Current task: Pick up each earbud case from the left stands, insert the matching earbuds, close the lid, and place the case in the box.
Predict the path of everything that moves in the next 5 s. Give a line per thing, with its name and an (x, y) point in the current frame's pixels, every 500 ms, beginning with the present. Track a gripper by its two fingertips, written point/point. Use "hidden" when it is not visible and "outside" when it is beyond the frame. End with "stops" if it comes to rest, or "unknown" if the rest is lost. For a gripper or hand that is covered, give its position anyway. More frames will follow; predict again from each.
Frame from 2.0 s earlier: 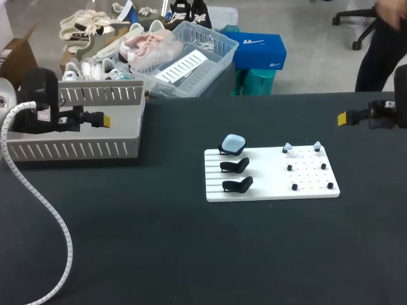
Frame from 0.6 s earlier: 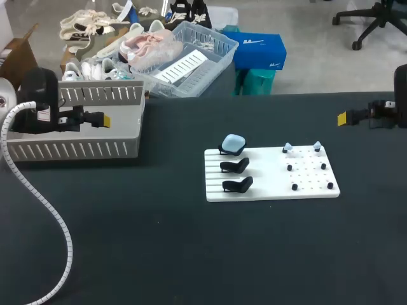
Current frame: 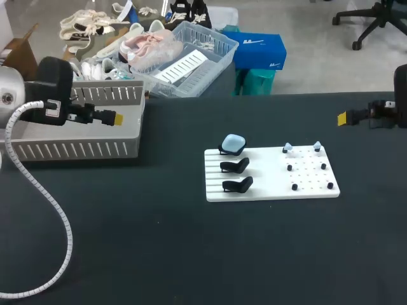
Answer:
light blue earbud case: (233, 144) (233, 144) (233, 144) (233, 144) (233, 144) (233, 144) (233, 144) (233, 144) (233, 143) (233, 142) (230, 133)
robot's left gripper: (94, 115)/(121, 121) (124, 104)/(139, 123) (157, 106)/(162, 131) (186, 115)/(189, 139) (208, 123)/(212, 146) (216, 132)/(218, 149) (221, 136)/(224, 152) (226, 140)/(229, 153) (229, 138)/(232, 149) (230, 140)/(232, 147) (228, 134)/(230, 141)

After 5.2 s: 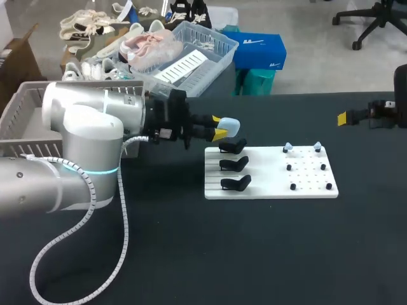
light blue earbud case: (228, 128) (219, 124) (226, 133) (231, 137) (231, 138) (234, 139) (247, 142) (252, 144) (255, 145) stops
robot's left gripper: (225, 127)/(227, 134) (216, 123)/(217, 130) (223, 132)/(224, 140) (228, 136)/(229, 145) (228, 136)/(229, 145) (228, 136)/(229, 145) (245, 139)/(246, 148) (248, 142)/(250, 151) (253, 144)/(254, 153) stops
robot's right gripper: (341, 122)/(370, 124) (341, 122)/(370, 124) (341, 122)/(370, 124) (341, 122)/(370, 124) (341, 122)/(370, 124) (341, 122)/(370, 124) (341, 122)/(370, 124) (334, 127)/(362, 125) (307, 142)/(334, 135) (286, 155)/(314, 145) (267, 160)/(296, 150)

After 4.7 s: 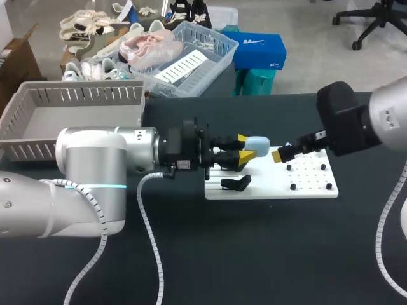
robot's right gripper: (277, 158)/(306, 148) (264, 159)/(293, 150) (262, 156)/(291, 147) (262, 153)/(291, 145) (262, 152)/(291, 143) (261, 145)/(290, 135) (278, 128)/(307, 117) (308, 140)/(340, 126) (311, 150)/(339, 135) (312, 149)/(327, 141) (312, 150)/(326, 143)

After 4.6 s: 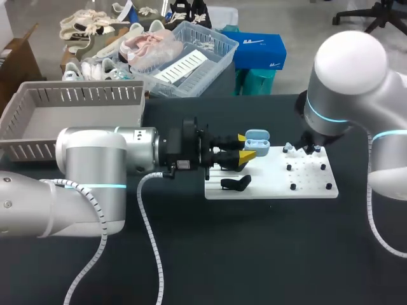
robot's right gripper: (312, 150)/(327, 142) (312, 150)/(325, 142) (313, 150)/(324, 144) (316, 149)/(324, 145) (317, 149)/(322, 146) (317, 145)/(322, 143) (318, 132)/(323, 130) (303, 121)/(308, 118) (288, 137)/(293, 133) (281, 138)/(286, 134) (277, 134)/(284, 132)

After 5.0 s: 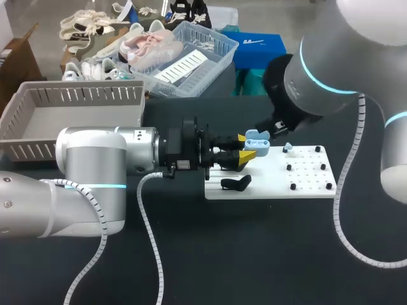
light blue earbud: hidden hidden hidden (275, 138) (265, 131) hidden hidden hidden hidden hidden hidden
robot's right gripper: (277, 134)/(284, 132) (277, 146)/(284, 144) (275, 147)/(281, 144) (271, 142)/(278, 139) (264, 134)/(271, 132) (264, 132)/(271, 130) (266, 134)/(273, 133) (259, 133)/(266, 132) (263, 136)/(271, 135) (263, 137)/(271, 136) (262, 139)/(269, 138)

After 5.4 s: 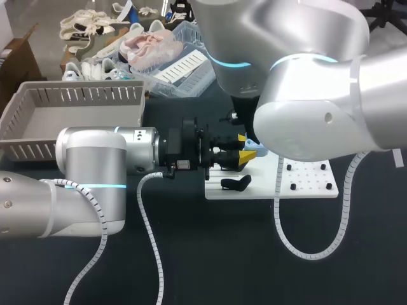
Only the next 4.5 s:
robot's right gripper: (262, 140)/(270, 140) (263, 142)/(270, 142) (256, 144)/(274, 142) (264, 124)/(288, 125) (293, 117)/(328, 126) (306, 122)/(339, 137) (302, 129)/(333, 141) (292, 135)/(313, 140) (286, 141)/(303, 145) (286, 144)/(302, 148)

